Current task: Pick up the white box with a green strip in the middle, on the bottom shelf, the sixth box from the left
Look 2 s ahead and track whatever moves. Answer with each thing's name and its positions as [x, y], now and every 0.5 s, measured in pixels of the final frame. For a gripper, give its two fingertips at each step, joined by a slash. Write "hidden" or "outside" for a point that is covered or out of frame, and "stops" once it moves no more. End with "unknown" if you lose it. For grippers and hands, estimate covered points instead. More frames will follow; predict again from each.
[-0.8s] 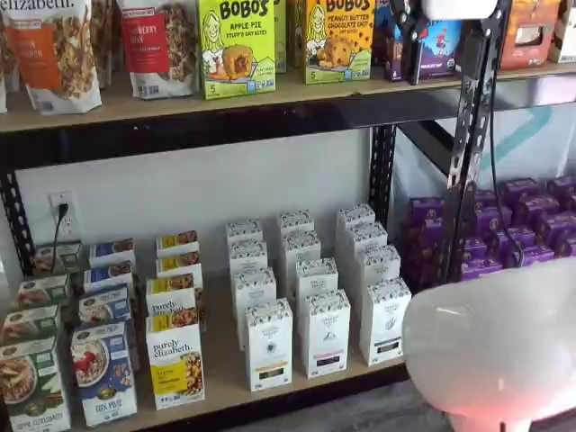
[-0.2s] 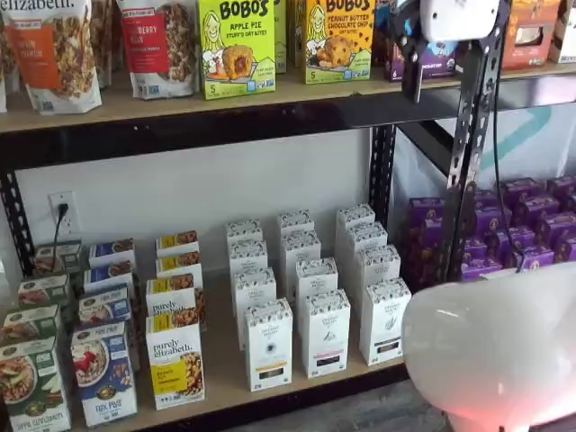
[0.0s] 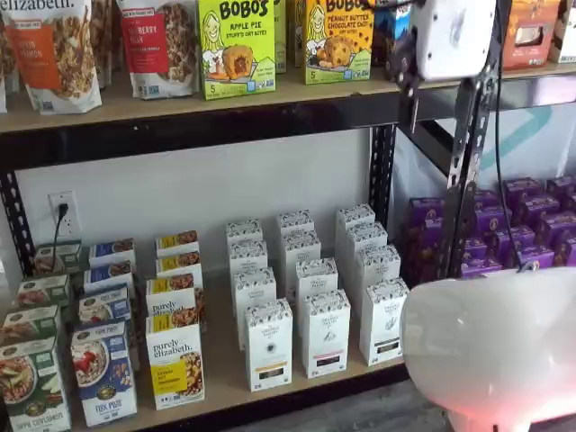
white gripper with black fingers: [411, 132]/[462, 127] [399, 214]/[443, 206] [382, 277]/[420, 269] [376, 297]/[414, 289] [370, 316]/[407, 308]

